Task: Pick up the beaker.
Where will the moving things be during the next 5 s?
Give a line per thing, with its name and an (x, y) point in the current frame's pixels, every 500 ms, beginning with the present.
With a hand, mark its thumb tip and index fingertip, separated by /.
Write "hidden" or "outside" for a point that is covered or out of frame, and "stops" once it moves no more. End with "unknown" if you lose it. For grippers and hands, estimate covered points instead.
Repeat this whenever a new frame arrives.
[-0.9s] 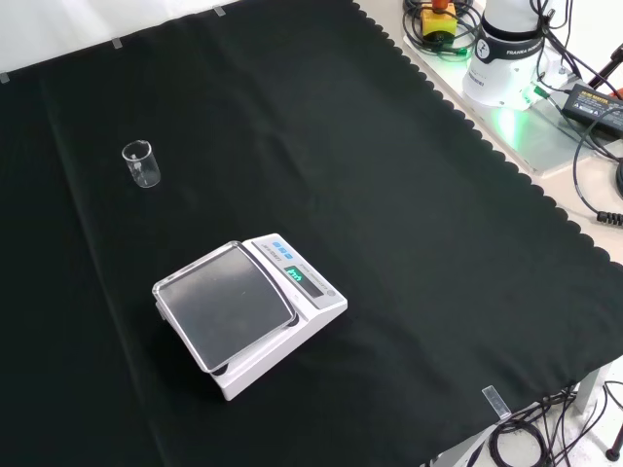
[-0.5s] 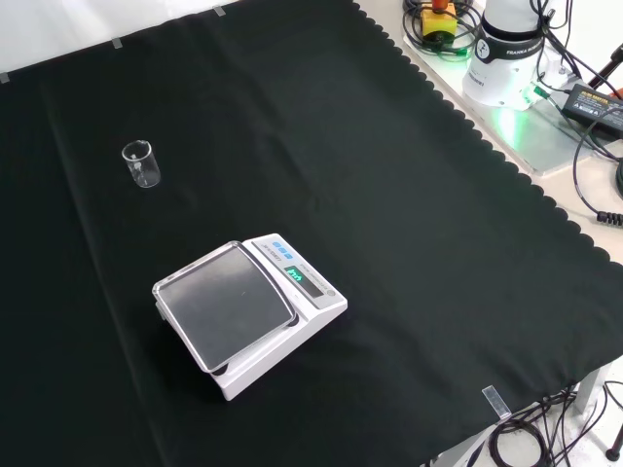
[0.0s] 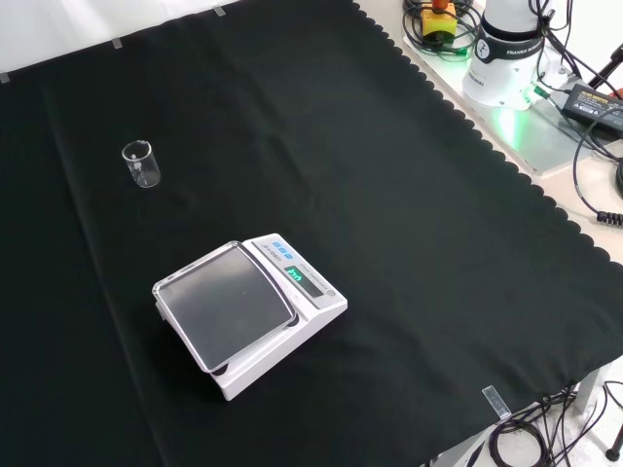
white five-fingered robot hand: outside outside (207, 63)/(139, 35) (144, 105)/(79, 81) (110, 131)/(55, 104) (126, 148)/(74, 125) (131, 161)/(83, 139) (139, 169)/(93, 148) (146, 177)/(102, 156) (149, 179)/(114, 159) (152, 178)/(120, 156)

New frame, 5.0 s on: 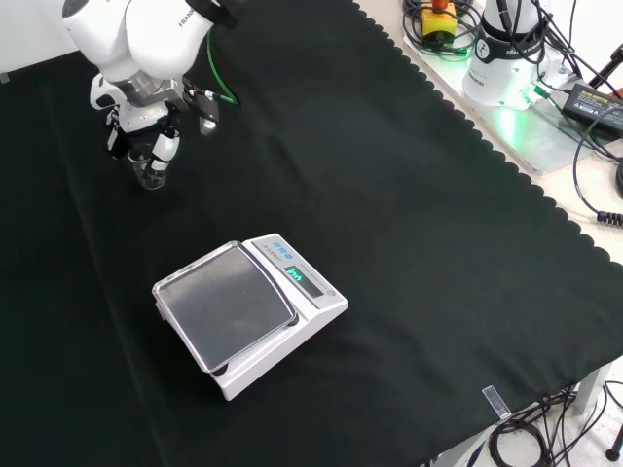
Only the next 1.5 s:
clear glass beaker: (147, 166) (151, 162) (155, 143) (155, 120)
white five-fingered robot hand: (152, 178)/(120, 156) (157, 174)/(126, 150) (163, 157)/(129, 134) (165, 133)/(129, 110)

